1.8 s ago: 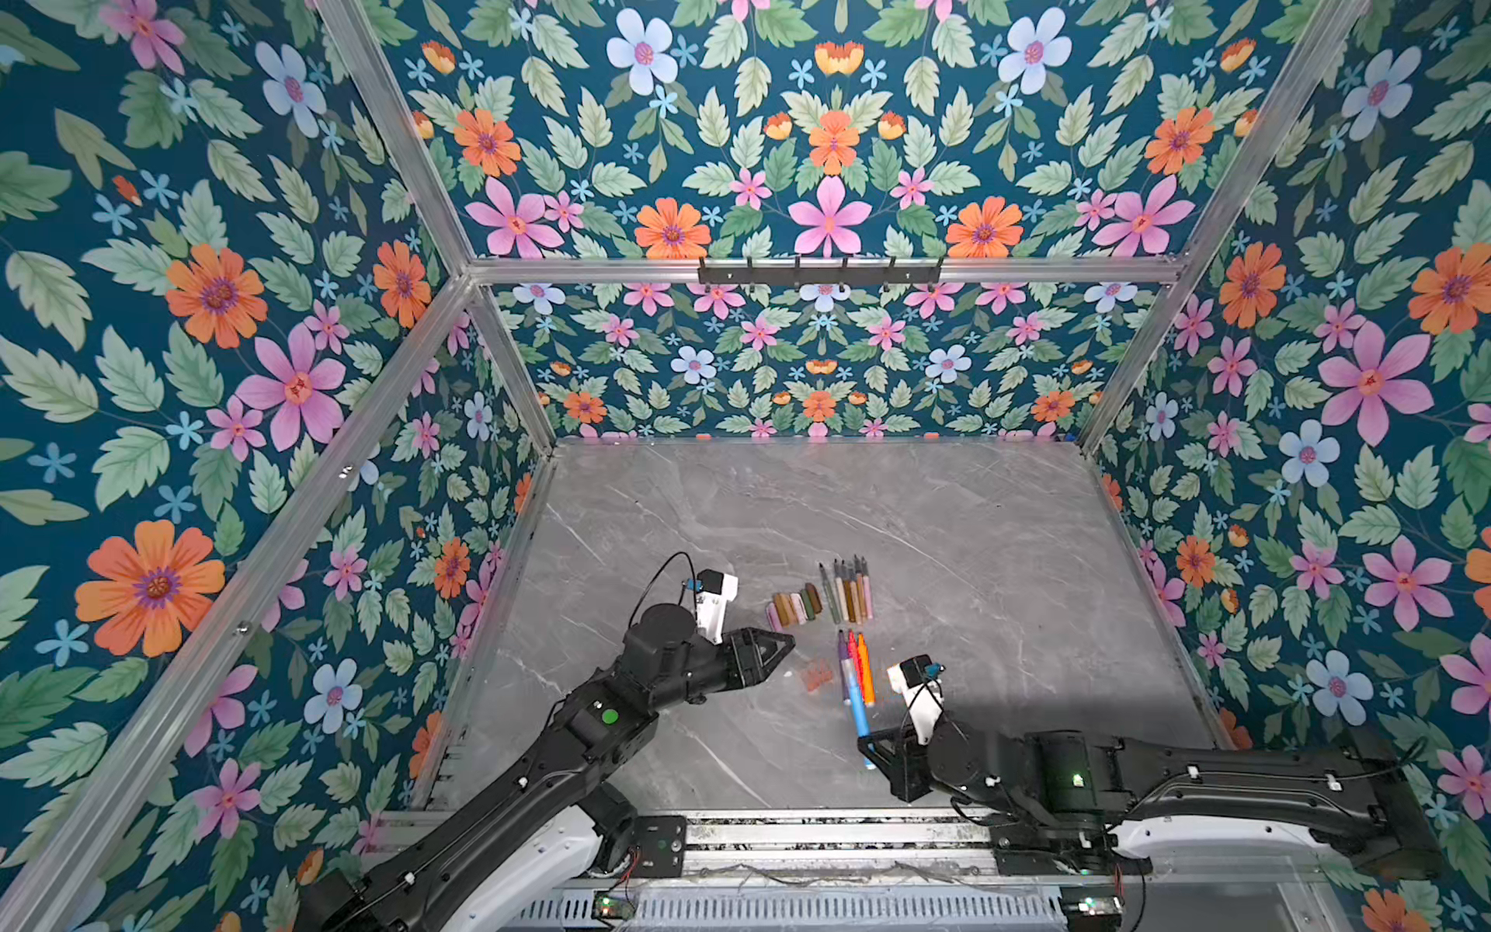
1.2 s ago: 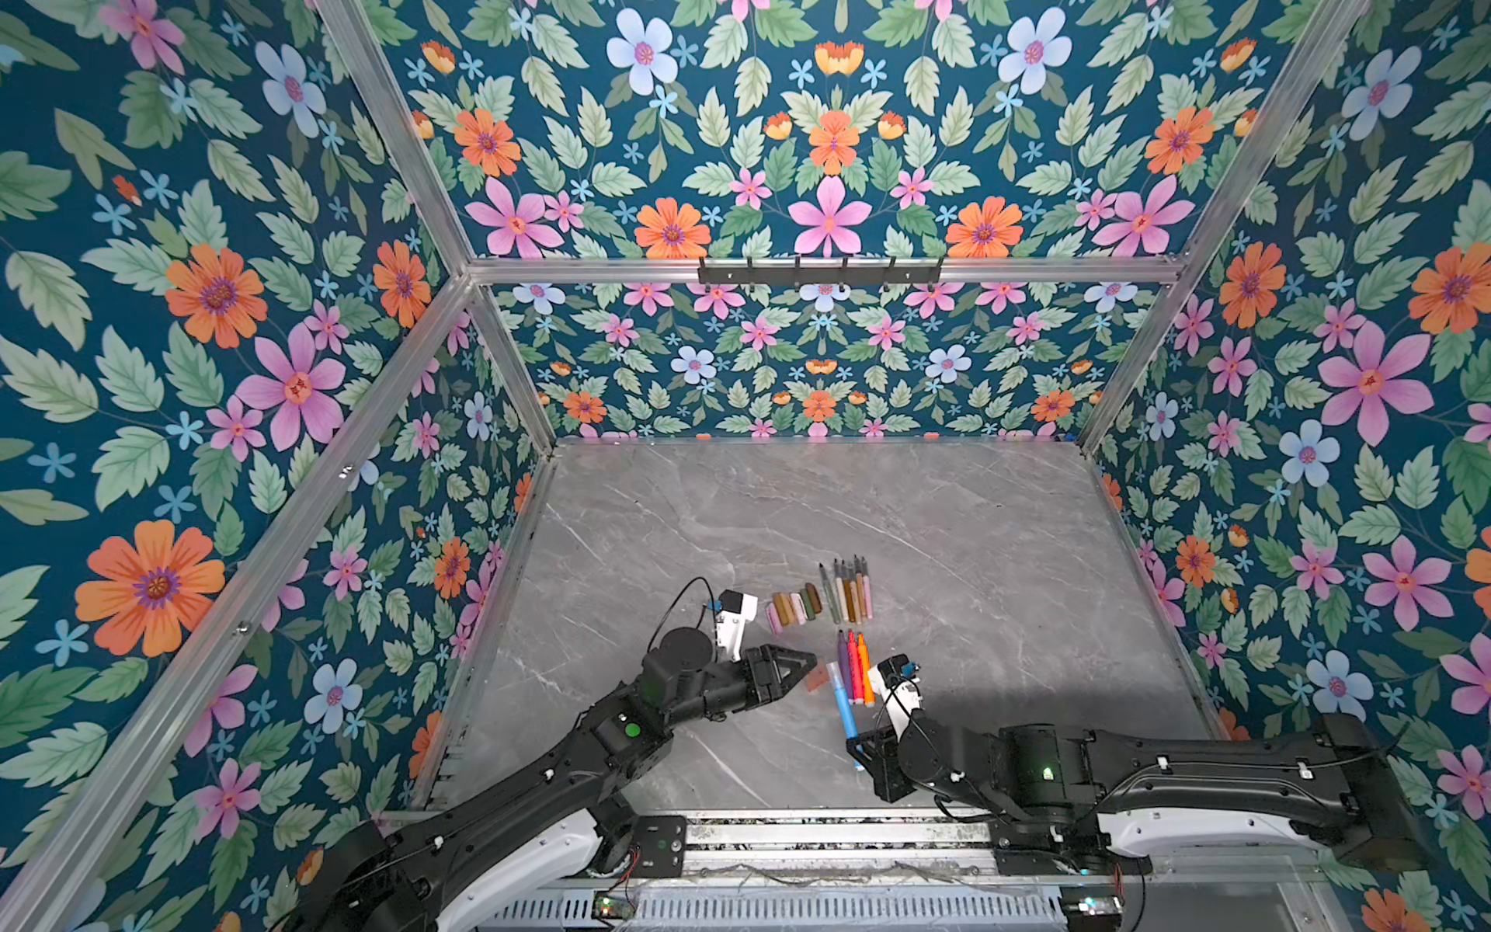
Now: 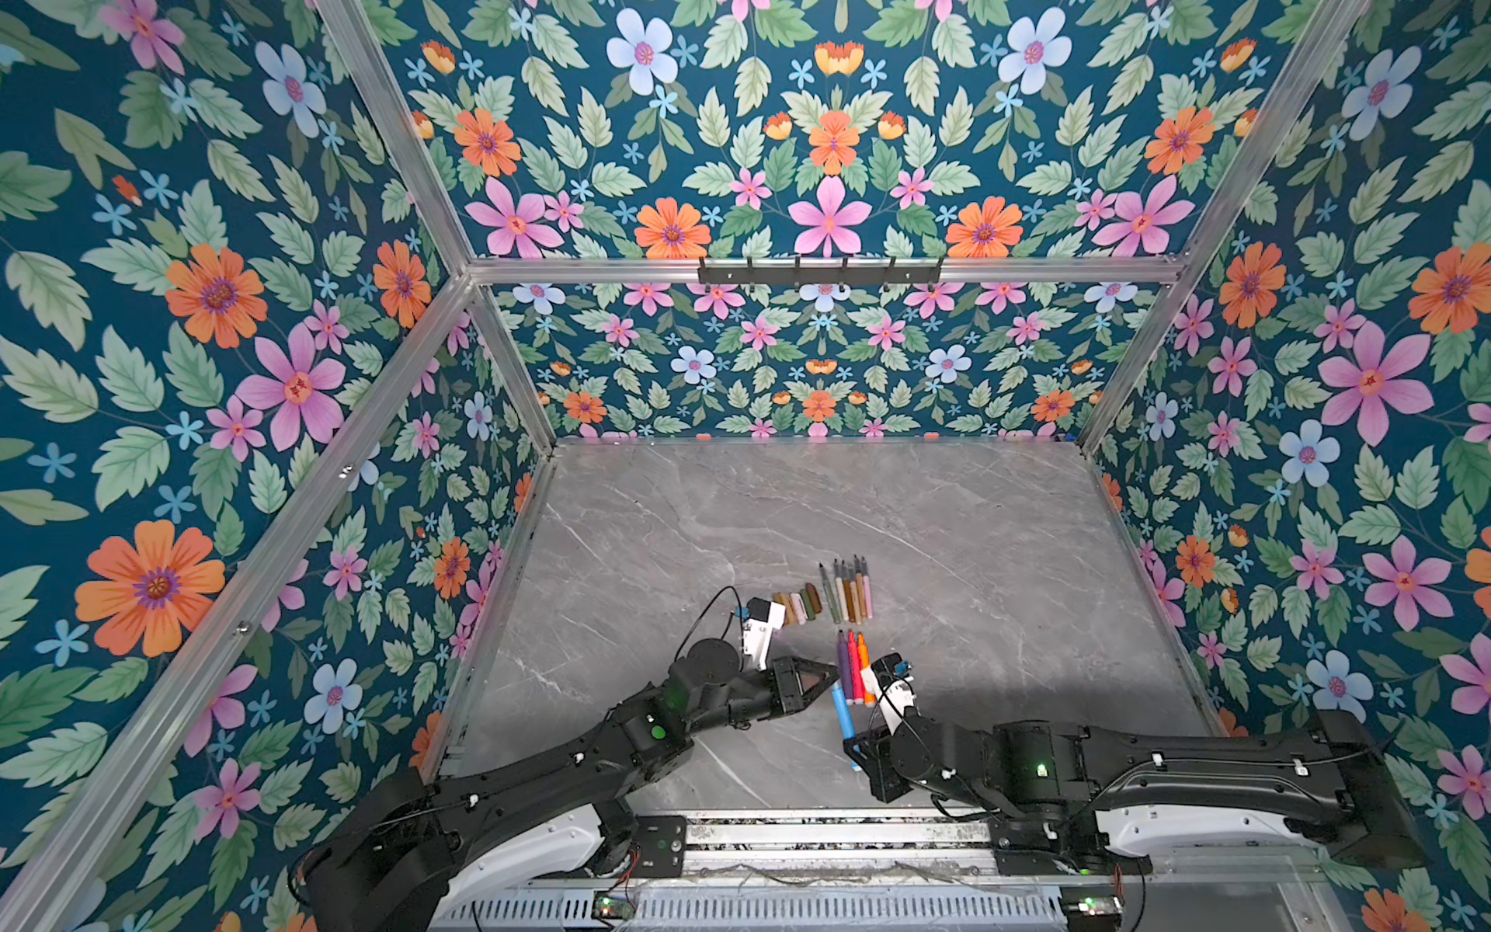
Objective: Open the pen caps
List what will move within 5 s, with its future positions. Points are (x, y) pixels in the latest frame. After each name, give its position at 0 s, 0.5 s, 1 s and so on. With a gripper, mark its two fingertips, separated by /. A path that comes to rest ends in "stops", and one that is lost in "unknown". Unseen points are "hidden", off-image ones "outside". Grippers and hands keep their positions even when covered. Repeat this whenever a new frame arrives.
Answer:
blue marker pen: (846, 725) (846, 725) (853, 730) (860, 735) (864, 732) (871, 721) (902, 739) (974, 732) stops
translucent pen cap: (834, 680) (834, 680) (840, 684) (847, 688) (852, 683) (847, 667) (808, 645) (783, 692) (792, 690) stops
robot's left gripper: (829, 674)/(837, 671) (831, 675)/(839, 673) (833, 678)/(835, 677) (839, 681)/(841, 680) (858, 684)/(861, 683) (836, 611)/(839, 611) (806, 643)/(810, 642) (779, 696)/(783, 695) (787, 695)/(791, 694) stops
robot's right gripper: (847, 746)/(852, 744) (846, 748)/(852, 746) (845, 750)/(858, 744) (864, 747)/(882, 737) (856, 749)/(867, 742) (847, 745)/(851, 743) (892, 749)/(897, 747) (964, 743)/(970, 743) stops

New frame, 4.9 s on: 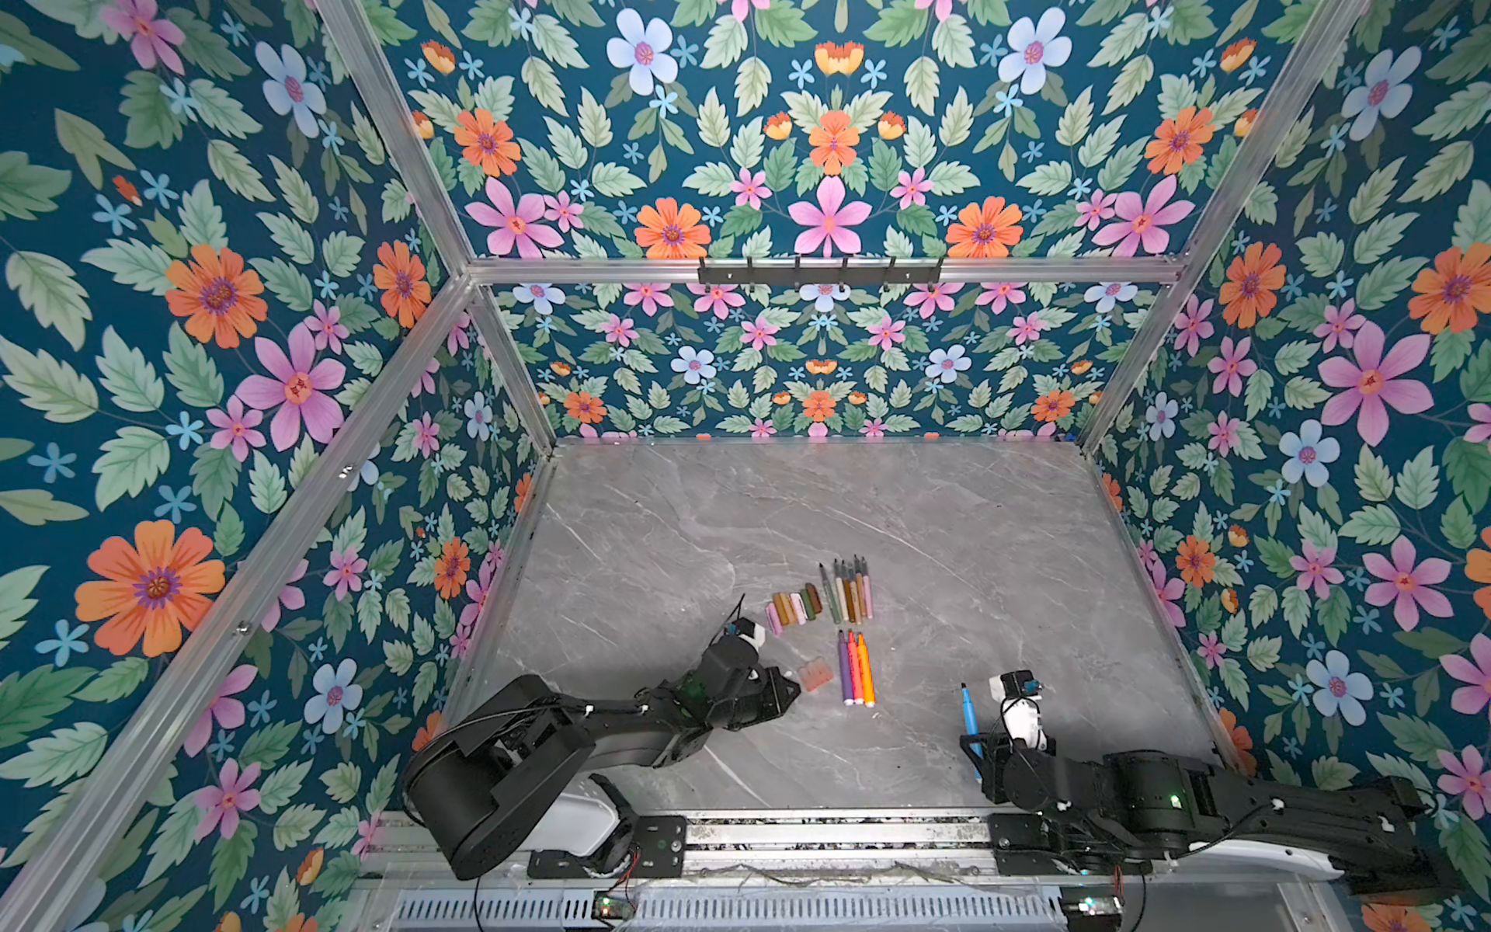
blue marker pen: (974, 732) (974, 732) (974, 732) (974, 732) (974, 732) (973, 733) (966, 732) (938, 708) (906, 681) (888, 665) (880, 664)
robot's left gripper: (792, 690)/(795, 688) (790, 686)/(794, 684) (788, 687)/(803, 681) (790, 687)/(805, 681) (794, 687)/(808, 681) (789, 682)/(804, 676) (751, 671)/(765, 667) (728, 682)/(743, 678) stops
robot's right gripper: (963, 744)/(970, 743) (964, 744)/(970, 743) (964, 744)/(970, 743) (964, 744)/(970, 743) (964, 744)/(970, 743) (964, 744)/(970, 743) (958, 746)/(965, 745) (932, 708)/(937, 710) (895, 688)/(901, 688) (877, 671)/(883, 672) (876, 669)/(882, 670)

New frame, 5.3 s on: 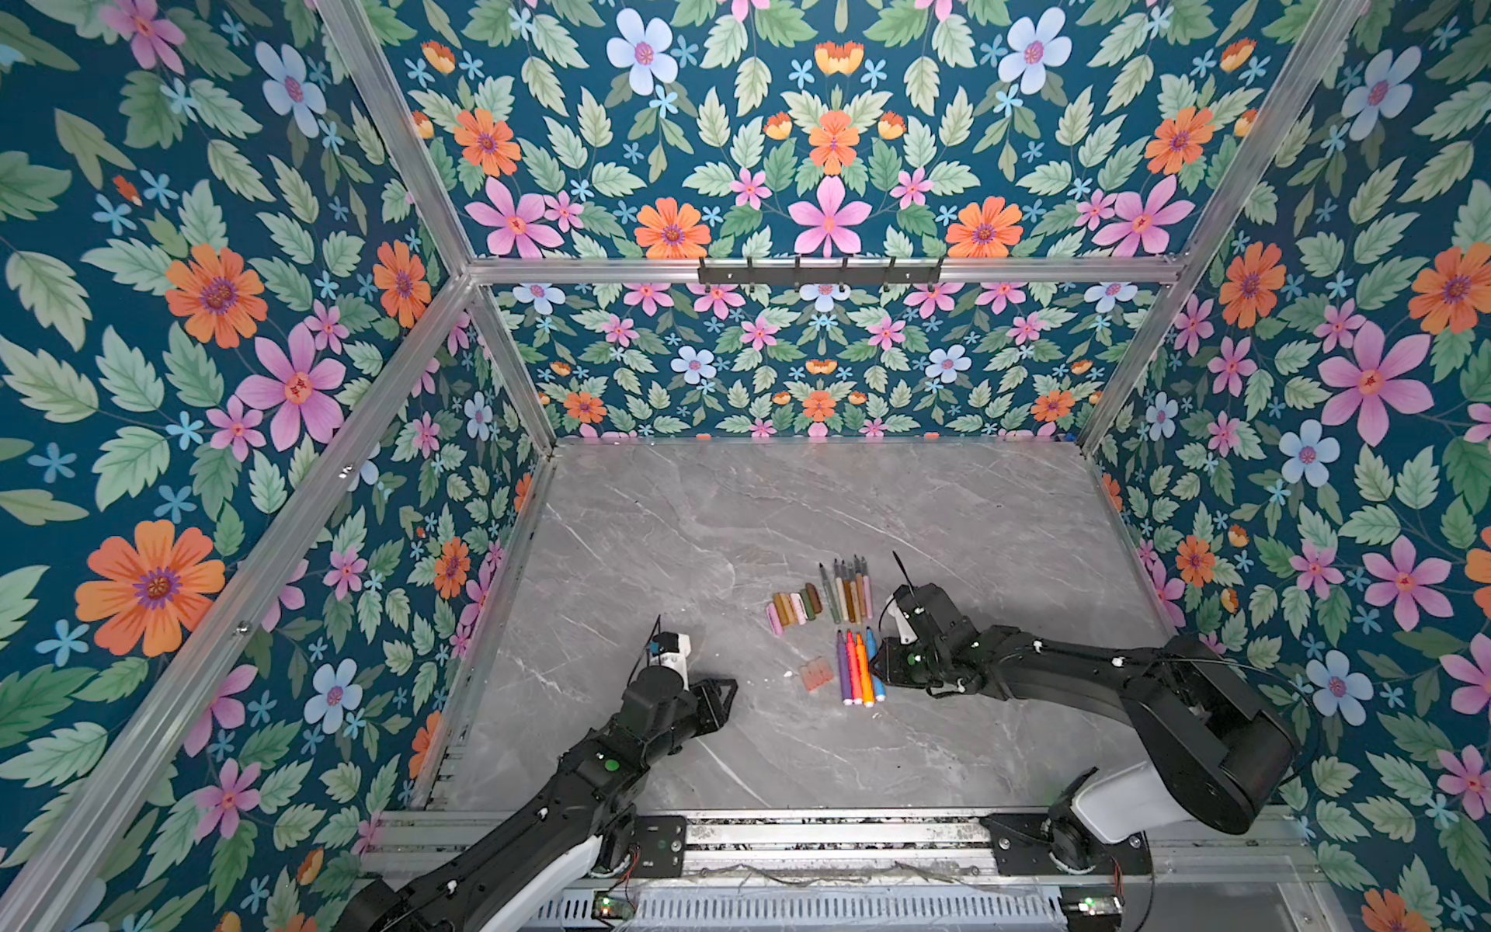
robot's left gripper: (718, 689)/(734, 684) (718, 689)/(733, 684) (718, 689)/(734, 685) (718, 690)/(734, 685) (734, 698)/(740, 696) (767, 702)/(767, 702) (699, 622)/(743, 625) (603, 614)/(666, 597) (571, 620)/(632, 596) (554, 600)/(613, 575) (568, 571)/(625, 556)
robot's right gripper: (871, 667)/(882, 668) (868, 665)/(880, 666) (868, 671)/(884, 674) (863, 674)/(879, 677) (882, 673)/(904, 678) (918, 698)/(939, 702) (956, 643)/(1011, 649) (988, 619)/(1056, 619) (1015, 605)/(1079, 617) (1004, 565)/(1064, 574) (997, 573)/(1055, 581)

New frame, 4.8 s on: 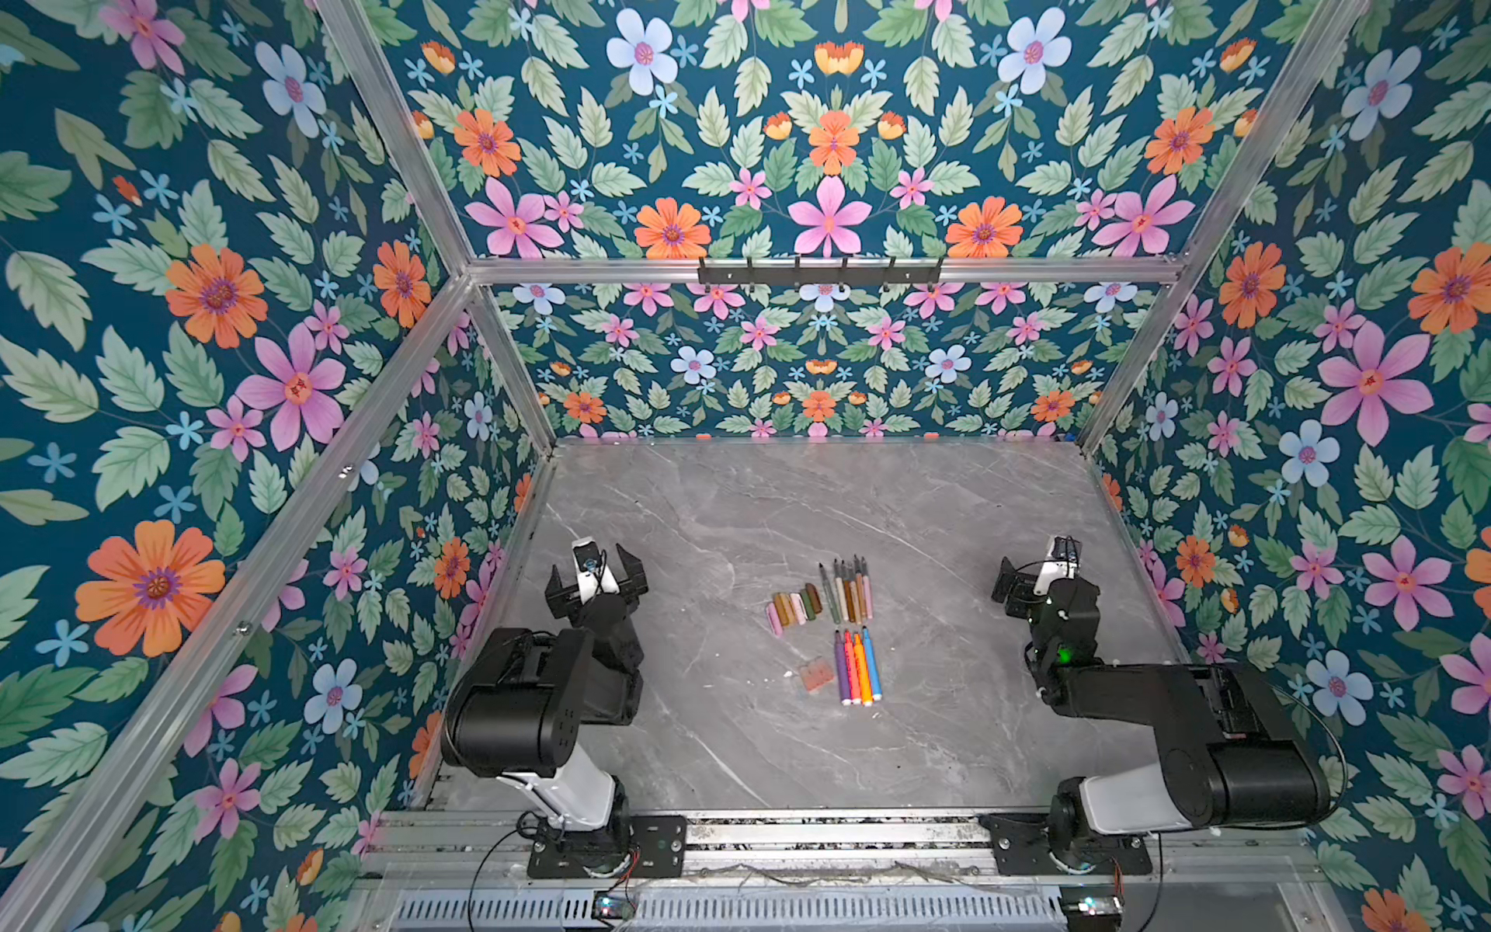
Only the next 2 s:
robot's right gripper: (1009, 560)/(1066, 572) (1000, 558)/(1056, 565) (995, 564)/(1051, 571) (978, 587)/(1033, 585) (987, 565)/(1041, 565)

